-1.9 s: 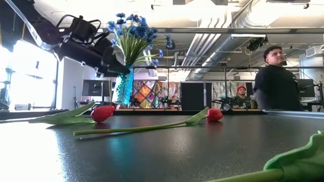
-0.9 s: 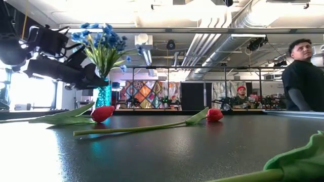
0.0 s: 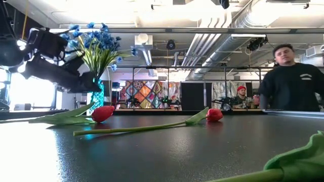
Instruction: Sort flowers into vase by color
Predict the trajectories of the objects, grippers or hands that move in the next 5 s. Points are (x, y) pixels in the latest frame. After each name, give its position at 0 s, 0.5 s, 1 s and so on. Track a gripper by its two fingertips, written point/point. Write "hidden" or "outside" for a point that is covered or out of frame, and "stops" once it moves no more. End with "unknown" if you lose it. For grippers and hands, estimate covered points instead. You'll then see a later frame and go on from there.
blue glass vase with blue flowers: (97, 69) (99, 68) (106, 66) stops
tulip stem with green leaves: (291, 164) (291, 164) (291, 164) (291, 164) (291, 164) (291, 164) (291, 164) (291, 164) (285, 164) stops
left gripper: (102, 90)/(100, 86) (106, 89)/(103, 85) (113, 78)/(109, 80) (98, 69)/(91, 74) (83, 57)/(77, 70) (70, 61)/(65, 78) (54, 85)/(53, 94) (37, 120)/(40, 113) (37, 126)/(40, 122) (33, 125)/(36, 122) (51, 83)/(55, 80)
right gripper: outside outside outside outside (210, 13)/(213, 26) (212, 36)/(217, 47) (214, 49)/(221, 60) (216, 54)/(223, 63) (220, 55)/(226, 63) (220, 56)/(224, 60) (207, 49)/(210, 52)

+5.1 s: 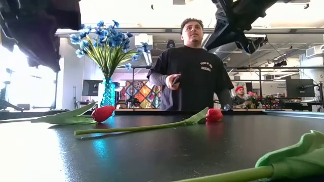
red tulip: (65, 117) (65, 117) (62, 117) (71, 91) (90, 32) (99, 15) (99, 12) (100, 15) (102, 14) (108, 20) (110, 28)
left gripper: (56, 72)/(60, 70) (45, 107)/(50, 105) (37, 125)/(44, 123) (52, 96)/(57, 94) (92, 32)/(91, 29) (107, 10)/(106, 7) (113, 3)/(112, 0) (117, 0)/(116, 0) (121, 1)/(120, 0) (123, 11)/(121, 8) outside
right gripper: (204, 48)/(207, 50) (208, 47)/(210, 49) (208, 47)/(210, 49) (201, 36)/(203, 40) (185, 9)/(187, 18) (172, 0)/(170, 6) (155, 0)/(155, 0) (135, 0)/(135, 0) stops

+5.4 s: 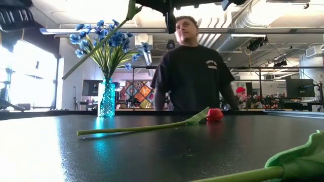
red tulip: (111, 34) (109, 42) (118, 40) (118, 45) (109, 78) (99, 110) (94, 129) stops
right gripper: (133, 0)/(135, 2) (133, 1)/(135, 3) (132, 1)/(135, 4) (132, 2)/(135, 5) (136, 12)/(142, 20) (139, 23)/(148, 36) (141, 28)/(152, 45) (141, 27)/(151, 44) (140, 26)/(151, 43) (140, 25)/(150, 42) (156, 86)/(181, 81)

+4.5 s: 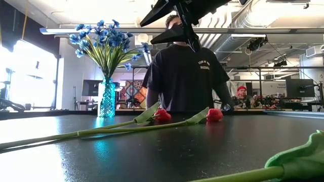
red tulip: (159, 125) (159, 125) (160, 125) (164, 124) (137, 63) (110, 2) hidden hidden hidden hidden hidden
tulip stem with green leaves: (288, 164) (288, 164) (288, 164) (269, 162) stops
right gripper: (140, 25)/(150, 42) (156, 86)/(181, 81) (189, 112)/(209, 117) (200, 116)/(210, 119) outside outside outside outside outside outside outside

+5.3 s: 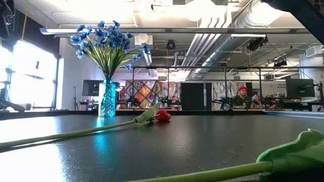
red tulip: (94, 129) (94, 129) (94, 129) (91, 129) (104, 130) (78, 51) hidden hidden hidden hidden hidden
left gripper: outside outside outside (23, 38)/(20, 22) (28, 36)/(24, 18) (32, 34)/(28, 15) (39, 30)/(35, 8) (46, 26)/(42, 1) stops
right gripper: outside outside (137, 74)/(154, 77) (140, 112)/(153, 116) (144, 109)/(149, 111) (112, 32)/(117, 31) outside outside outside outside outside

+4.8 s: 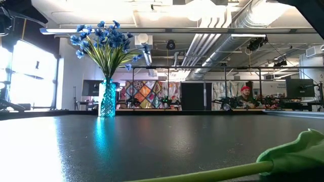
tulip stem with green leaves: (269, 162) (269, 162) (269, 162) (269, 162) (269, 162) (269, 162) (269, 162) (269, 162) (249, 159) (223, 155) (208, 153)
left gripper: (47, 26)/(43, 0) (47, 26)/(43, 0) (47, 26)/(43, 0) (47, 26)/(44, 0) (47, 26)/(44, 0) (48, 26)/(44, 0) (52, 24)/(50, 3) (53, 22)/(51, 1) (52, 20)/(49, 0) (51, 19)/(47, 0) (50, 18)/(46, 0)
right gripper: outside outside outside outside outside outside (138, 8)/(168, 7) (226, 46)/(270, 23) (247, 88)/(284, 74) (248, 130)/(272, 134) (249, 156)/(264, 169)

